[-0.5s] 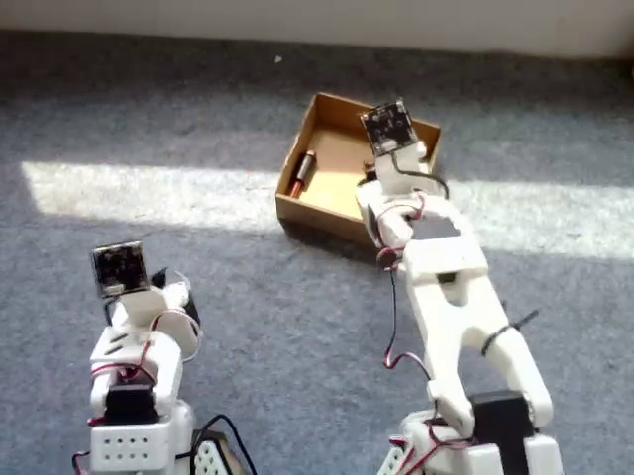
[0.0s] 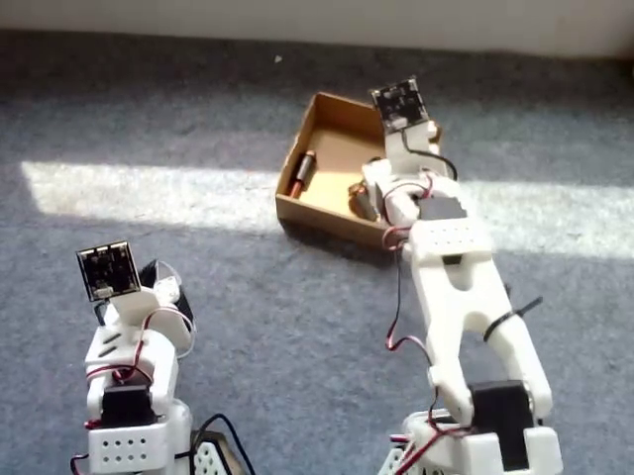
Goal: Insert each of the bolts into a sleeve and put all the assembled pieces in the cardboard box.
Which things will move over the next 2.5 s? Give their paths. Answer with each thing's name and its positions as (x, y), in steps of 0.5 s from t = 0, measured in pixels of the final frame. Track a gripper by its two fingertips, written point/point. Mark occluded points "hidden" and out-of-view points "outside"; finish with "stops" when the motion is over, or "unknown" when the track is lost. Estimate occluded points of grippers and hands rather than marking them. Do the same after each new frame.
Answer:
left gripper: (156, 261)/(146, 268) (157, 267)/(148, 273) (160, 294)/(150, 298) (161, 318)/(153, 321) (161, 327)/(153, 330) (161, 334)/(153, 337)
right gripper: (412, 156)/(375, 161) (418, 218)/(387, 225) (418, 253)/(399, 257) (418, 287)/(408, 287) (420, 314)/(410, 314) (421, 335)/(411, 335)

